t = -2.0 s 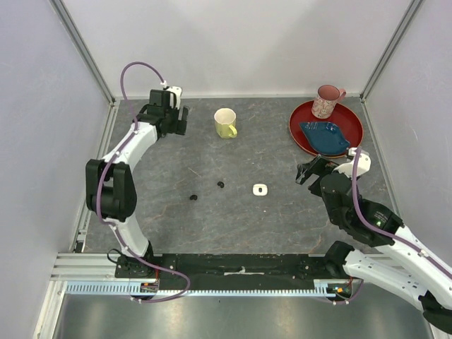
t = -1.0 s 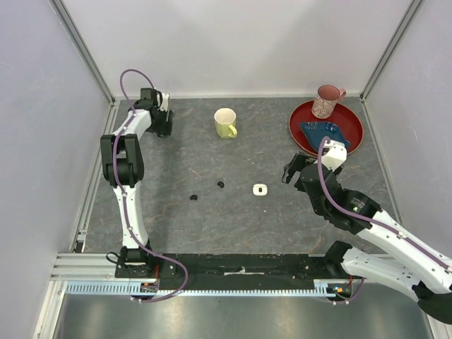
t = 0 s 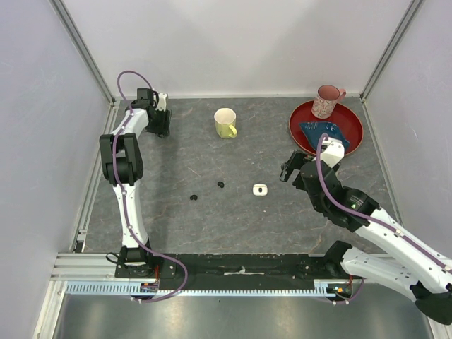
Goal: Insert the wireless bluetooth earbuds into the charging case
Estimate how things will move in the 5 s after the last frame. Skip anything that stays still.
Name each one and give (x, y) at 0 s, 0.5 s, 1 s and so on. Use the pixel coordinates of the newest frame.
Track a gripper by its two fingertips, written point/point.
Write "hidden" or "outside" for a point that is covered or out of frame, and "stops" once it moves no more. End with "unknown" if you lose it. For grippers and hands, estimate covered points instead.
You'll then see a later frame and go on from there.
black charging case: (162, 133) (162, 133) (168, 92) (216, 157) (221, 172) (231, 179) (236, 183) (238, 184) (238, 184) (239, 182) (240, 180)
robot's left gripper: (157, 132)/(169, 134) (160, 133)/(168, 133) (166, 97)/(174, 98) (215, 158)/(219, 166) (217, 170)/(221, 181) (228, 177)/(231, 188) (232, 180)/(236, 192) (233, 181)/(236, 192) (233, 180)/(236, 192) (234, 179)/(238, 192) (226, 175)/(236, 199)
robot's right gripper: (284, 165)/(309, 171) (284, 165)/(309, 171) (281, 165)/(304, 171) (267, 170)/(287, 172) (243, 178)/(258, 176) (232, 183)/(245, 179) (233, 183)/(242, 180) (233, 184)/(238, 182) (234, 183)/(236, 183) (236, 182)/(239, 181) (242, 176)/(246, 175)

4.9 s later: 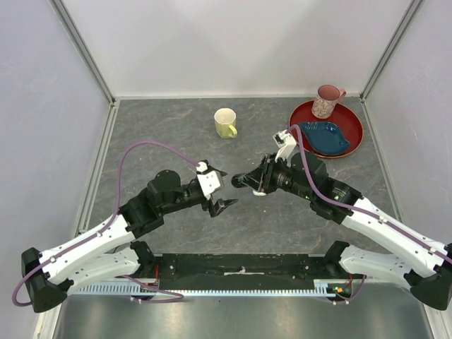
black charging case: (239, 181) (247, 174) (244, 173) (240, 174) (239, 174) (239, 173) (236, 172) (232, 171) (228, 170) stops
robot's left gripper: (228, 175)/(237, 199) (207, 160)/(222, 174) (224, 164)/(228, 173) (234, 171)/(234, 178) (240, 176)/(239, 179) (241, 175)/(240, 178) (241, 175)/(240, 177) (238, 178)/(238, 181) (225, 170)/(227, 174) stops
robot's right gripper: (241, 177)/(245, 177) (249, 171)/(253, 170) (247, 171)/(250, 170) (242, 173)/(244, 172) (242, 173)/(244, 171) (242, 173)/(244, 171) (242, 172)/(245, 170) (243, 166)/(256, 161) (233, 166)/(246, 171) (227, 169)/(236, 178) (229, 170)/(233, 179)

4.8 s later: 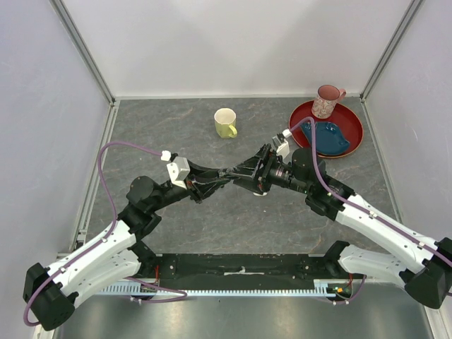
robot's left gripper: (227, 172)/(229, 177) (228, 173)/(230, 178) (228, 171)/(230, 176) (229, 171)/(231, 176) (229, 171)/(231, 176) (230, 172)/(232, 177) (229, 168)/(234, 179) (230, 166)/(235, 178) (233, 166)/(237, 177) (236, 167)/(240, 177) (238, 169)/(240, 176)

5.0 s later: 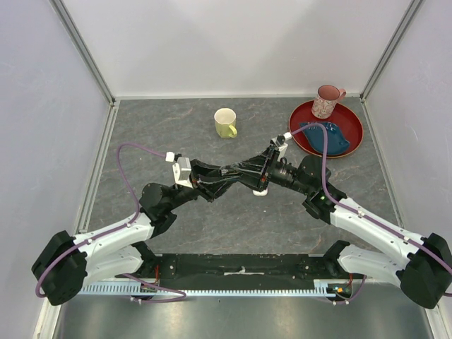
black charging case: (231, 171) (232, 172) (225, 174) (224, 174) (225, 175) (225, 176) (226, 179) (223, 180) (215, 183) (209, 187) (205, 189)
robot's left gripper: (238, 169)/(240, 176) (239, 171)/(241, 177) (230, 173)/(232, 179) (229, 174)/(232, 180) (231, 174)/(233, 181) (232, 176)/(234, 182) (233, 180)/(234, 187) (230, 182)/(232, 189) (222, 185)/(223, 192) (215, 189)/(217, 196) (214, 191)/(216, 198)
robot's right gripper: (231, 167)/(230, 174) (233, 166)/(233, 180) (243, 163)/(253, 165) (239, 172)/(250, 165) (233, 179)/(245, 172) (233, 176)/(246, 169) (232, 169)/(245, 164) (229, 166)/(240, 161) (243, 152)/(254, 150) (240, 168)/(251, 170) (233, 188)/(242, 189)

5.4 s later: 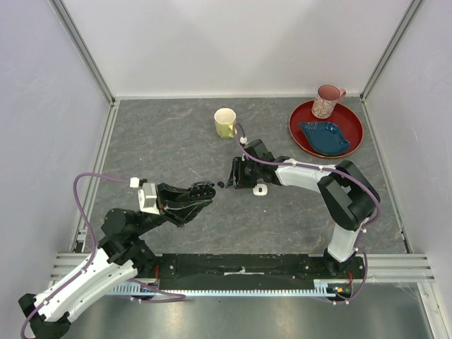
robot's right gripper: (228, 186)/(236, 187) (225, 184)/(232, 184) (223, 181)/(231, 181) (221, 182)/(228, 181) (219, 182)/(226, 181) (219, 182)/(226, 181) (220, 181)/(225, 181) (222, 179)/(227, 179) (222, 180)/(227, 180) (221, 183)/(225, 183) (220, 183)/(222, 183)

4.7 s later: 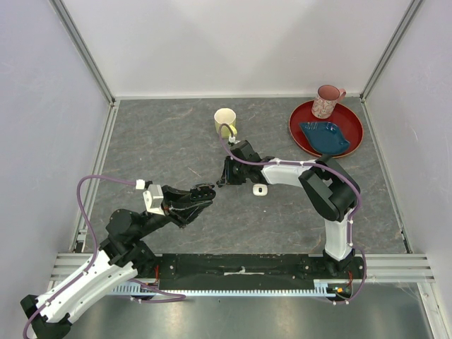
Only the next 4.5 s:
black charging case: (203, 191) (203, 191) (203, 191) (203, 191) (204, 191) (204, 191) (204, 191) (205, 192) (209, 196) (218, 200)
black earbud: (220, 184) (219, 184) (218, 184) (218, 184) (217, 185) (217, 186) (219, 184) (233, 175) (248, 176) (244, 194)
robot's left gripper: (209, 193)/(212, 199) (210, 193)/(212, 199) (209, 192)/(212, 198) (209, 192)/(212, 198) (210, 192)/(213, 198) (210, 192)/(213, 198) (210, 192)/(213, 198) (212, 194)/(215, 199) (215, 197)/(217, 203) (223, 204)/(225, 210)
robot's right gripper: (221, 183)/(223, 183) (220, 183)/(222, 183) (220, 184)/(221, 184) (219, 184)/(222, 184) (218, 183)/(220, 183) (218, 182)/(220, 182) (221, 183)/(221, 183) (235, 168)/(235, 168) (251, 171)/(251, 171) (248, 192)/(248, 192)

